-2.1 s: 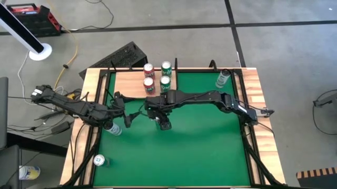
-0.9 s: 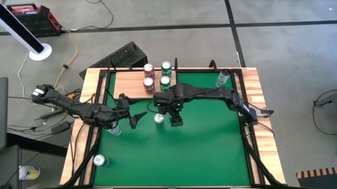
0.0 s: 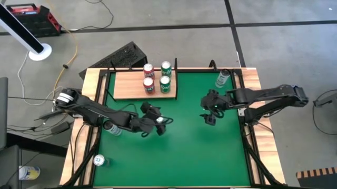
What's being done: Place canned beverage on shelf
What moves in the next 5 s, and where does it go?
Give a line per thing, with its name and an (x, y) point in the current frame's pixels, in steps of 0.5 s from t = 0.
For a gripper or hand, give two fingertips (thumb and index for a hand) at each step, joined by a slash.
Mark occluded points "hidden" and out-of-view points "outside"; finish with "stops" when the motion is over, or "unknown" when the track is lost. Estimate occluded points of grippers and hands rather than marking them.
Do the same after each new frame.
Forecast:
slim silver can: (159, 121) (159, 122) (160, 122) (159, 129) (158, 137) (160, 139) (162, 139) (163, 139) (162, 141) (159, 142) (159, 142)
robot's left gripper: (162, 108)/(170, 120) (159, 110)/(167, 120) (161, 115)/(165, 122) (161, 126)/(160, 134) (164, 136)/(160, 144) (162, 136)/(159, 144) (164, 133)/(158, 147) (163, 134)/(158, 147) (163, 138)/(157, 152) (165, 133)/(163, 147) (162, 133)/(164, 146)
robot's right gripper: (199, 116)/(201, 103) (201, 112)/(203, 99) (201, 107)/(204, 95) (199, 107)/(202, 95) (196, 105)/(200, 93) stops

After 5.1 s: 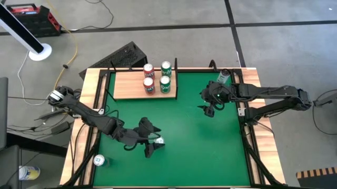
slim silver can: (159, 142) (159, 142) (159, 142) (159, 142) (160, 142) (158, 140) (146, 116) (136, 81) (133, 70) (135, 71) (135, 72)
robot's left gripper: (162, 131)/(165, 145) (162, 131)/(168, 144) (159, 132)/(165, 144) (159, 135)/(165, 147) (159, 136)/(165, 147) (159, 136)/(162, 143) (149, 107)/(151, 116) (133, 70)/(136, 78) (134, 62)/(135, 69) (138, 65)/(138, 71) (138, 65)/(138, 71)
robot's right gripper: (197, 107)/(199, 94) (197, 108)/(199, 96) (197, 108)/(199, 96) (196, 108)/(199, 96) (196, 108)/(198, 95) (196, 108)/(198, 96) (197, 109)/(199, 96) (198, 108)/(199, 95) (199, 107)/(200, 94) (200, 103)/(202, 91) (202, 99)/(205, 87)

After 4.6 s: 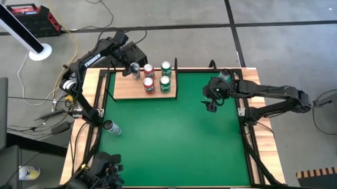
slim silver can: (135, 71) (135, 72) (135, 72) (135, 72) (135, 72) (138, 71) (135, 69) (136, 67) (135, 68) (138, 63) (140, 59)
robot's left gripper: (138, 65)/(138, 71) (138, 65)/(138, 71) (138, 66)/(138, 72) (138, 66)/(138, 72) (138, 66)/(138, 72) (139, 67)/(140, 73) (138, 65)/(139, 72) (140, 60)/(140, 65) (140, 60)/(140, 66) (140, 58)/(140, 64) (142, 50)/(142, 57)
robot's right gripper: (201, 102)/(203, 90) (202, 99)/(205, 87) (203, 98)/(206, 86) (203, 98)/(206, 86) (203, 98)/(206, 86) (203, 98)/(206, 86) (203, 98)/(206, 86) (204, 98)/(206, 86) (204, 98)/(206, 86) (200, 96)/(203, 84) (178, 71)/(180, 58)

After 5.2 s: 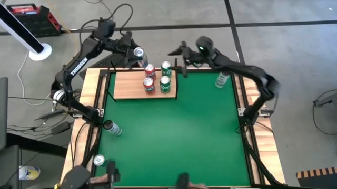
slim silver can: (141, 58) (146, 62) (148, 62) (149, 61) (149, 59) (150, 58) (149, 59) (137, 62) (136, 66) (136, 70) (136, 72)
hand on the left: (109, 185)/(107, 176) (115, 188)/(114, 183) (117, 188)/(117, 184) (118, 188)/(117, 183) (118, 188)/(117, 181) (119, 188)/(117, 182) (116, 187)/(114, 181) (104, 185)/(105, 176) (105, 184)/(104, 175) (107, 183)/(105, 175) (108, 182)/(105, 174)
hand on the right: (190, 188)/(189, 183) (164, 187)/(163, 177) (157, 188)/(155, 180) (159, 187)/(158, 179) (161, 186)/(160, 176) (161, 185)/(160, 173) (164, 181)/(164, 169) (200, 186)/(201, 159) (205, 186)/(206, 159) (207, 185)/(208, 160) (209, 185)/(210, 161)
robot's left gripper: (143, 49)/(143, 57) (148, 53)/(147, 61) (151, 54)/(150, 62) (152, 52)/(151, 61) (151, 49)/(153, 60) (151, 48)/(154, 56) (150, 49)/(152, 56) (137, 51)/(139, 58) (137, 57)/(138, 63) (138, 61)/(139, 68) (138, 63)/(140, 70)
robot's right gripper: (169, 68)/(169, 55) (152, 68)/(150, 56) (145, 71)/(143, 59) (147, 67)/(146, 59) (148, 63)/(148, 56) (148, 64)/(148, 56) (148, 65)/(148, 52) (172, 51)/(173, 40) (182, 52)/(183, 42) stops

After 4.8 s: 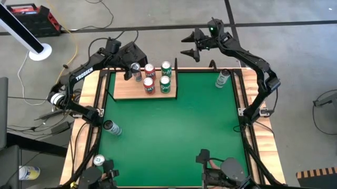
hand on the right: (209, 185)/(210, 161) (209, 185)/(210, 160) (209, 185)/(209, 160) (209, 185)/(209, 160) (209, 185)/(209, 160) (205, 187)/(205, 166) outside outside outside outside outside
robot's left gripper: (138, 63)/(139, 69) (139, 63)/(140, 70) (138, 63)/(139, 70) (138, 62)/(140, 72) (137, 57)/(140, 67) (141, 68)/(142, 81) (138, 116)/(132, 128) (117, 142)/(112, 151) (99, 150)/(95, 160) (104, 152)/(99, 165) (105, 154)/(100, 169)
robot's right gripper: (180, 52)/(181, 42) (180, 52)/(181, 42) (180, 51)/(181, 41) (180, 51)/(181, 41) (180, 51)/(181, 41) (178, 53)/(179, 43) (171, 64)/(172, 54) (159, 80)/(161, 69) (154, 91)/(158, 79) stops

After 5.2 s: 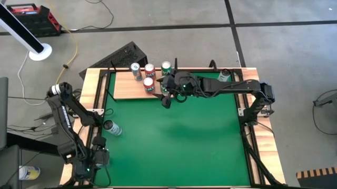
slim blue can: (102, 161) (102, 161) (105, 159) (122, 136) (131, 93) (132, 86) (144, 98) (153, 107) (154, 104) stops
robot's left gripper: (105, 155)/(100, 169) (104, 156)/(99, 169) (104, 156)/(100, 165) (127, 131)/(123, 140) (132, 88)/(130, 96) (133, 82)/(131, 89) (141, 90)/(138, 98) (150, 99)/(145, 108) (149, 98)/(145, 107) (152, 97)/(148, 106) (153, 96)/(149, 106)
robot's right gripper: (152, 94)/(157, 81) (152, 96)/(157, 83) (152, 96)/(157, 83) (159, 94)/(162, 81) (174, 83)/(177, 70) (190, 77)/(194, 65) (184, 88)/(185, 75) (167, 102)/(164, 90) (162, 112)/(157, 102) stops

